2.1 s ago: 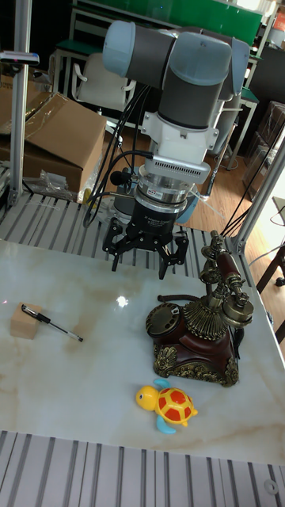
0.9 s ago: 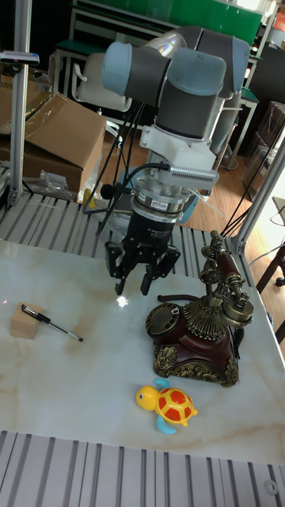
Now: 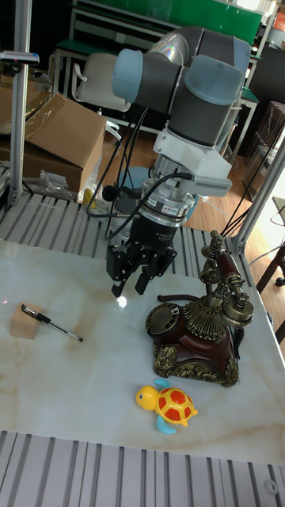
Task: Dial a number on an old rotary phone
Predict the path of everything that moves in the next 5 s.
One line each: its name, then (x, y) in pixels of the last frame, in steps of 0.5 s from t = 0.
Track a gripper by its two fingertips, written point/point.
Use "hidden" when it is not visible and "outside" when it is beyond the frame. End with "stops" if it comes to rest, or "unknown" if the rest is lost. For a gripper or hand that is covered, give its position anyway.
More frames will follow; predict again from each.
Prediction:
black two-finger gripper: (117, 296)/(139, 294) (114, 295)/(136, 292) (111, 294)/(132, 290) (90, 289)/(111, 283) (77, 295)/(96, 286) (63, 303)/(79, 291) (55, 313)/(70, 297) (53, 319)/(67, 303) (51, 325)/(64, 308) (50, 331)/(61, 313) (50, 333)/(60, 315)

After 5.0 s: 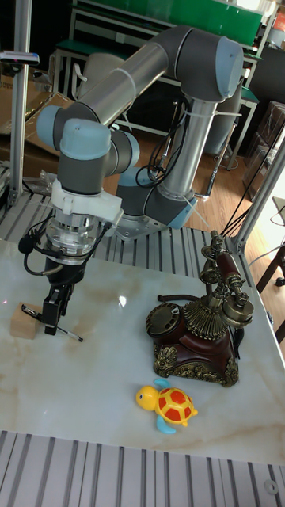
black and clear pen: (52, 323) (52, 323) (52, 323) (55, 320) (60, 316) (65, 312) (68, 306) (70, 300) (73, 294) (85, 289) (98, 284)
black two-finger gripper: (50, 333)/(60, 315) (49, 333)/(58, 315) (47, 333)/(56, 316) (50, 330)/(58, 315) (56, 324)/(61, 314) (61, 319)/(64, 314) (64, 313)/(66, 309) (65, 307)/(68, 303) (69, 301)/(71, 297) (81, 296)/(83, 292) (93, 291)/(95, 287)

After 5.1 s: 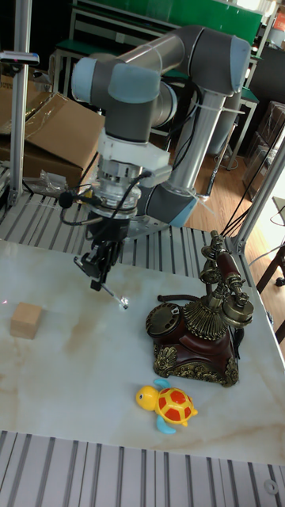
black and clear pen: (100, 283) (110, 281) (120, 278) (130, 276) (138, 281) (146, 285) (149, 286) (151, 287) (152, 288) stops
black two-finger gripper: (95, 290)/(98, 286) (105, 287)/(108, 284) (115, 285)/(118, 282) (126, 282)/(128, 279) (133, 286)/(135, 283) (141, 290)/(143, 287) (143, 292)/(146, 288) (145, 293)/(147, 289) (147, 293)/(149, 290) (147, 295)/(149, 291) (146, 296)/(149, 292)

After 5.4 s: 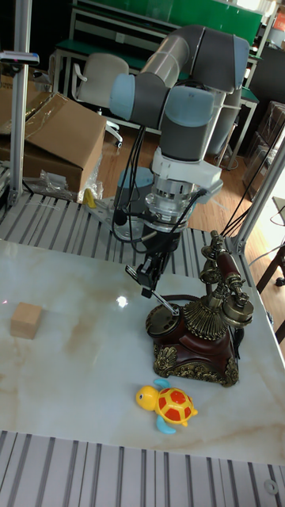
black and clear pen: (151, 290) (149, 294) (147, 297) (145, 300) (143, 303) (140, 306) (138, 308) (136, 309) (133, 310) (134, 306) (136, 302)
black two-finger gripper: (146, 297)/(148, 293) (144, 301)/(146, 297) (141, 304)/(143, 301) (140, 307)/(142, 304) (137, 311)/(139, 307) (134, 314)/(136, 310) (132, 316)/(134, 312) (129, 317)/(132, 313) (127, 317)/(129, 314) (128, 314)/(130, 310) (130, 309)/(132, 306)

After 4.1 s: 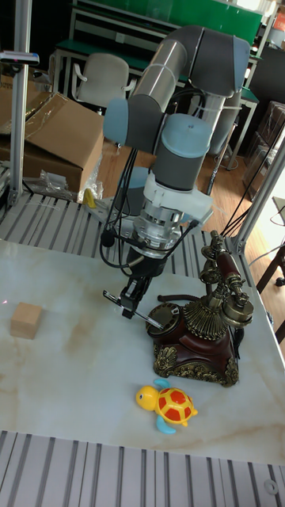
black and clear pen: (133, 310) (134, 305) (136, 301) (143, 293) (148, 289) (152, 287) (153, 285) (152, 286) (152, 289) (152, 290) (149, 292)
black two-finger gripper: (126, 317)/(129, 314) (128, 313)/(130, 309) (130, 308)/(132, 305) (137, 300)/(139, 297) (141, 296)/(144, 293) (145, 293)/(148, 290) (146, 291)/(149, 288) (146, 292)/(148, 290) (146, 295)/(149, 292) (146, 296)/(149, 294) (143, 298)/(146, 296)

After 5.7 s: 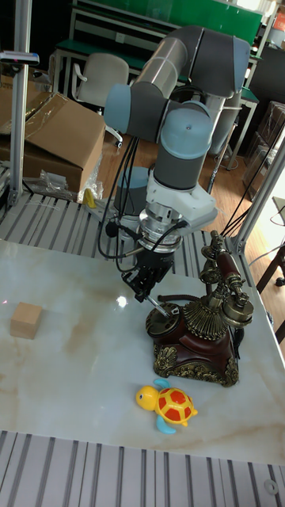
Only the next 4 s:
black and clear pen: (145, 295) (141, 293) (137, 291) (131, 289) (109, 283) (98, 280) (93, 280) (90, 279) (92, 278)
black two-finger gripper: (139, 301)/(142, 299) (135, 299)/(138, 297) (131, 298)/(134, 295) (124, 295)/(127, 293) (102, 289)/(105, 287) (92, 285)/(95, 284) (88, 284)/(92, 283) (85, 282)/(89, 282) (86, 281)/(91, 281)

